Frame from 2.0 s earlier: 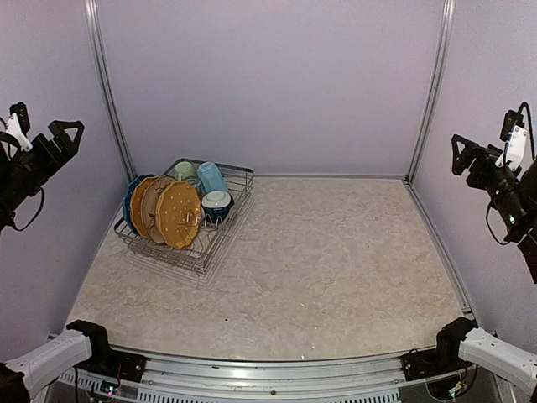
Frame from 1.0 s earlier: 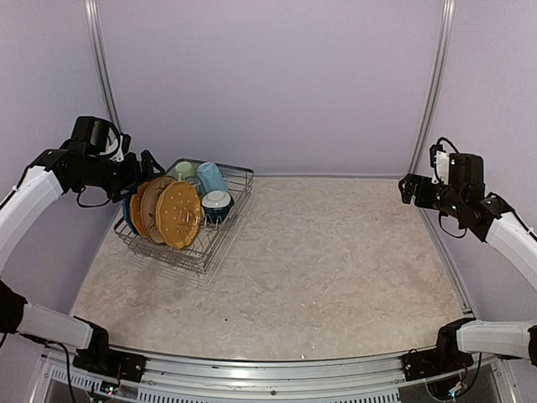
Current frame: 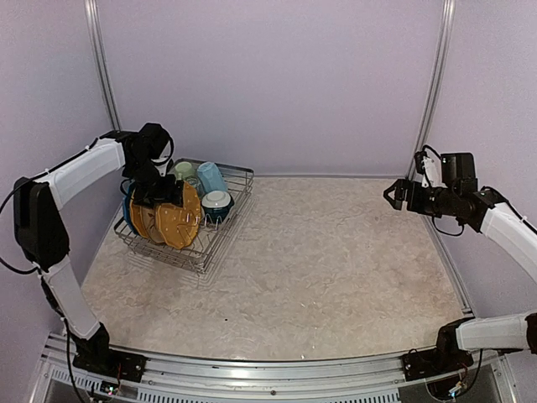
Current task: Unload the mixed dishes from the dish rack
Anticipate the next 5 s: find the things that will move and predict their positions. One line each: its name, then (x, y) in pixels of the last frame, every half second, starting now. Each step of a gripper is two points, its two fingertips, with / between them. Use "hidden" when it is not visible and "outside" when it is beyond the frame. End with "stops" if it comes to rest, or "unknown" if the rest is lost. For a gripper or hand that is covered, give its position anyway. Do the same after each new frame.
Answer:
yellow polka-dot plate: (179, 215) (179, 215) (179, 215) (178, 215) (174, 212) (169, 210) (165, 190) (193, 189) (218, 207) (227, 215) (228, 218)
robot's left gripper: (154, 206)/(182, 205) (160, 207)/(178, 208) (163, 207)/(172, 207) (164, 207)/(171, 208) (164, 206)/(170, 208) (155, 202)/(161, 203) (141, 188)/(147, 186) (166, 188)/(170, 185) (193, 204)/(197, 201) (203, 212)/(207, 209) (202, 212)/(210, 207)
robot's right gripper: (386, 193)/(412, 200) (371, 195)/(394, 203) (357, 197)/(381, 206) (350, 197)/(375, 206) (345, 197)/(371, 206) (340, 198)/(366, 206) (323, 208)/(350, 214) (279, 212)/(301, 218) (254, 208)/(268, 217) (248, 216)/(253, 221) (252, 216)/(254, 219)

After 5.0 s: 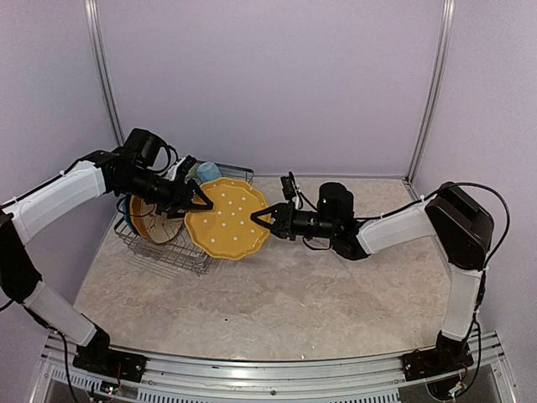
yellow polka-dot plate: (228, 218) (261, 241) (335, 235) (370, 264) (378, 268) (381, 271) stops
robot's left gripper: (200, 213)/(212, 206) (190, 203)/(212, 194) (183, 194)/(205, 185) (176, 182)/(200, 174) (173, 150)/(197, 139) (168, 166)/(195, 159) (171, 167)/(197, 161) (141, 169)/(169, 160) (140, 179)/(163, 173) (145, 195)/(164, 194) (148, 198)/(157, 198)
robot's right gripper: (253, 217)/(255, 220) (282, 232)/(284, 235) (359, 228)/(361, 231) (394, 263)/(396, 266) (400, 267)/(402, 270) (408, 266)/(420, 278) (407, 255)/(425, 269) (391, 234)/(413, 244) (366, 238)/(389, 245) (348, 235)/(372, 240) (349, 229)/(372, 234)

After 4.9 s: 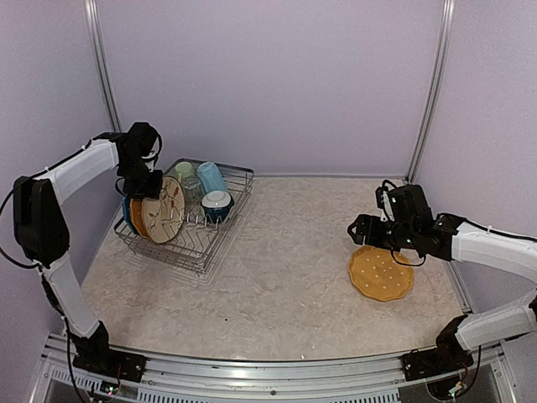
cream plate with bird pattern: (163, 209) (163, 209) (162, 207) (159, 199) (160, 188) (185, 178) (229, 191) (248, 200) (271, 221) (304, 225) (354, 235)
robot's left gripper: (148, 198)/(159, 198) (148, 198)/(153, 198) (148, 198)/(153, 199) (144, 191)/(148, 191) (140, 182)/(144, 183) (154, 174)/(157, 173) (201, 187)/(204, 185) (223, 200)/(225, 198) (217, 199)/(228, 183) (201, 171)/(205, 141) (178, 166)/(186, 139)
robot's right gripper: (349, 229)/(372, 235) (348, 229)/(371, 234) (348, 229)/(371, 234) (343, 232)/(367, 237) (336, 235)/(360, 239) (316, 231)/(340, 235) (273, 203)/(293, 212) (271, 196)/(279, 202) (287, 205)/(288, 206) (319, 210)/(321, 212) (371, 224)/(373, 226)

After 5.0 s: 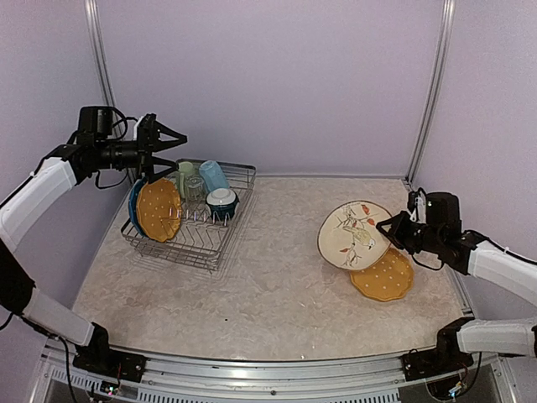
cream plate with bird pattern: (355, 235) (381, 249) (383, 266) stops
robot's left gripper: (178, 165)/(185, 139) (173, 168)/(184, 145) (174, 170)/(184, 149) (174, 170)/(184, 150) (174, 170)/(184, 150) (172, 168)/(182, 149) (158, 152)/(174, 133) (140, 174)/(165, 162) (138, 180)/(165, 176) (136, 185)/(164, 188) (138, 191)/(164, 196)
robot's right gripper: (378, 225)/(380, 227) (408, 241)/(409, 243) (406, 260)/(407, 262) (404, 261)/(406, 264) (404, 262)/(407, 267) (405, 260)/(414, 273) (404, 261)/(419, 276) (404, 258)/(424, 272) (405, 252)/(431, 267) (406, 234)/(430, 251) (405, 232)/(429, 249)

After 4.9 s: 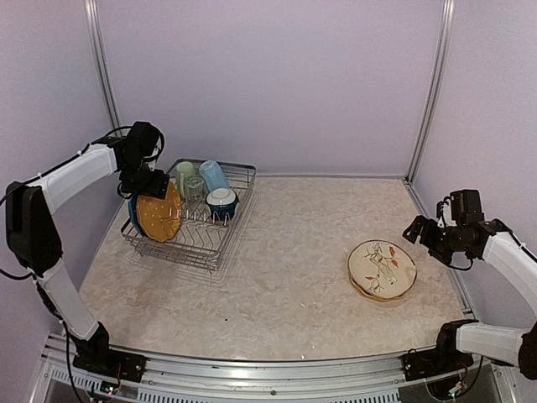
yellow polka-dot plate: (159, 210) (159, 210) (161, 210) (164, 210) (164, 210) (164, 210) (163, 209) (159, 201) (161, 181) (191, 178) (240, 211)
robot's left gripper: (138, 190)/(164, 194) (140, 194)/(166, 198) (147, 194)/(164, 197) (153, 200)/(168, 202) (154, 201)/(162, 203) (153, 201)/(162, 203) (154, 201)/(161, 203) (146, 193)/(152, 194) (145, 175)/(152, 175) (177, 176)/(182, 174) (224, 209)/(228, 206)
robot's right gripper: (404, 233)/(429, 250) (405, 232)/(429, 248) (405, 231)/(429, 247) (405, 231)/(429, 248) (404, 234)/(427, 250) (404, 233)/(427, 250) (404, 233)/(427, 250) (404, 230)/(428, 247) (394, 232)/(418, 247) (349, 228)/(375, 236) (286, 216)/(306, 225)

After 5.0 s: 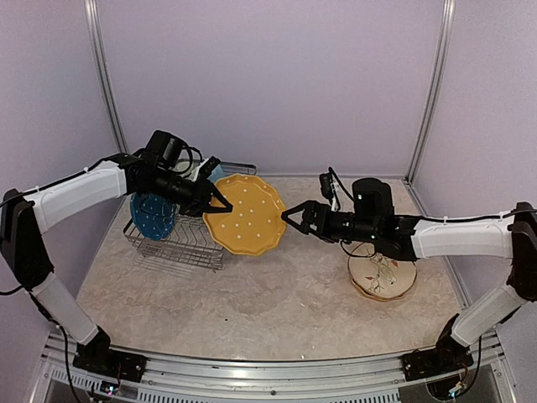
yellow polka-dot plate: (244, 214) (255, 223) (259, 221) (264, 234) (319, 230) (378, 232) (384, 252) (381, 262) (383, 264) (387, 268) (388, 269)
robot's left gripper: (226, 211)/(230, 208) (239, 220)/(243, 218) (243, 219)/(246, 217) (240, 220)/(255, 211) (219, 199)/(237, 189) (216, 195)/(233, 185) stops
robot's right gripper: (284, 215)/(303, 224) (279, 218)/(287, 225) (284, 218)/(285, 221) (288, 224)/(290, 227) (347, 224)/(348, 227) (410, 231)/(412, 235) (408, 252)/(410, 257) (405, 260)/(407, 264) (404, 258)/(409, 268) (404, 255)/(416, 273) (410, 250)/(426, 268)

